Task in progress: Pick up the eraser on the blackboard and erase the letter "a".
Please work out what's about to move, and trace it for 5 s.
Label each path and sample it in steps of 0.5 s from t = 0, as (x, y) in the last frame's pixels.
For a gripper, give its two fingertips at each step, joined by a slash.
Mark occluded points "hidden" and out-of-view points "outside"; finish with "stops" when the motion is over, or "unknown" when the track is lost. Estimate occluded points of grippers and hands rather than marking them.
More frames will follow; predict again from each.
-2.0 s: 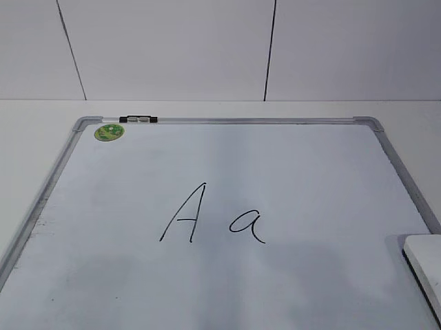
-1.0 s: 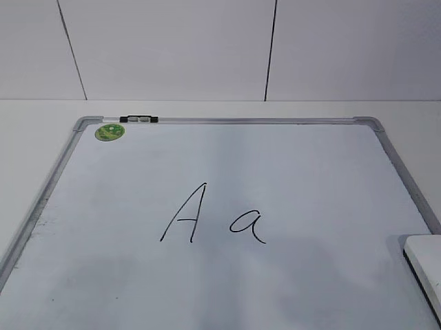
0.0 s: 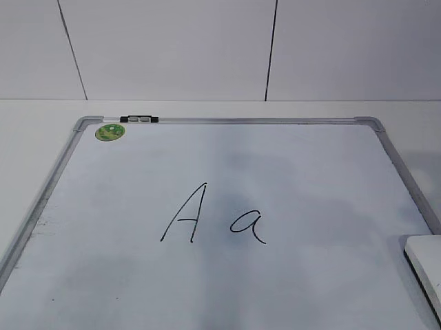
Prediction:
right gripper: outside outside outside outside outside (440, 283)/(440, 268) (439, 283)/(440, 268) (435, 287)/(440, 272) (433, 288)/(440, 273) (433, 285)/(440, 271) (427, 287)/(440, 274)

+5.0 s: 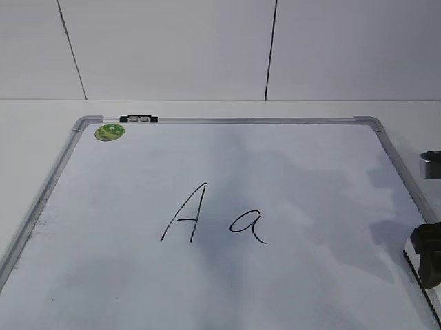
white eraser: (440, 287) (440, 287) (440, 287) (440, 287) (440, 287) (440, 287) (440, 287) (440, 287) (440, 268) (436, 245) (422, 228)
right gripper: (427, 287)/(440, 274) (426, 285)/(440, 272) (422, 290)/(440, 277) (419, 294)/(440, 282) (420, 294)/(440, 282) (422, 294)/(440, 282) (422, 293)/(440, 281) (422, 293)/(440, 281) (416, 269)/(440, 258) (410, 245)/(440, 235) (397, 228)/(440, 218)

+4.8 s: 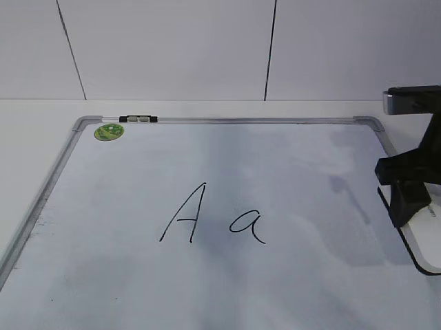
white eraser: (423, 227) (419, 230) (411, 233) (406, 234) (404, 235) (403, 235) (403, 235) (402, 235) (350, 222) (314, 227) (296, 222)
left gripper: outside outside outside (8, 165)/(0, 169) (18, 179)/(6, 183) (37, 205)/(17, 208) (38, 207)/(24, 209) (38, 208)/(29, 209) stops
right gripper: (398, 227)/(440, 217) (394, 230)/(440, 219) (386, 233)/(440, 222) (381, 234)/(440, 223) (380, 235)/(440, 224) (379, 236)/(440, 224) (379, 236)/(439, 224) (378, 236)/(439, 225) (325, 225)/(381, 209) (291, 233)/(340, 214) (275, 227)/(321, 208)

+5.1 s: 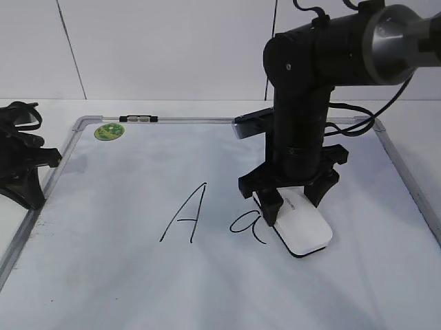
white eraser: (292, 220) (281, 227) (269, 235) (264, 238) (262, 239) (278, 196) (313, 137) (406, 103) (440, 123) (434, 154) (421, 173)
right gripper: (271, 225)/(316, 207) (258, 234)/(302, 213) (245, 243)/(288, 219) (238, 247)/(281, 222) (236, 248)/(279, 222) (252, 202)/(296, 181) (287, 140)/(334, 125) (377, 102)/(415, 91) (425, 121)/(440, 113) (414, 153)/(440, 147) (395, 176)/(440, 172)

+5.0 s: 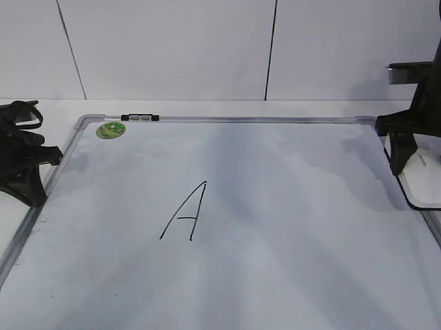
white eraser: (422, 172) (410, 190) (406, 195) (405, 195) stops
left gripper: (40, 205)/(32, 206) (41, 204)/(32, 205) (41, 204)/(32, 204) (41, 204)/(32, 204) (41, 204)/(32, 204) (41, 204)/(32, 204) (41, 204)/(32, 204) (41, 204)/(32, 204) (41, 204)/(32, 204) (40, 204)/(31, 205) (34, 201)/(17, 202)
right gripper: (396, 175)/(440, 171) (384, 190)/(436, 186) (381, 197)/(431, 193) (381, 198)/(430, 194) (380, 198)/(430, 195) (379, 200)/(430, 196) (377, 202)/(430, 197) (374, 201)/(429, 196) (384, 162)/(433, 158) (407, 106)/(440, 102) (424, 75)/(440, 71)

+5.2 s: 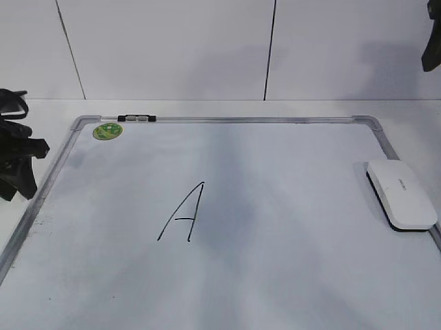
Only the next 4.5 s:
left gripper: (30, 198)/(9, 200) (6, 104)/(0, 109) outside outside outside outside outside outside outside outside

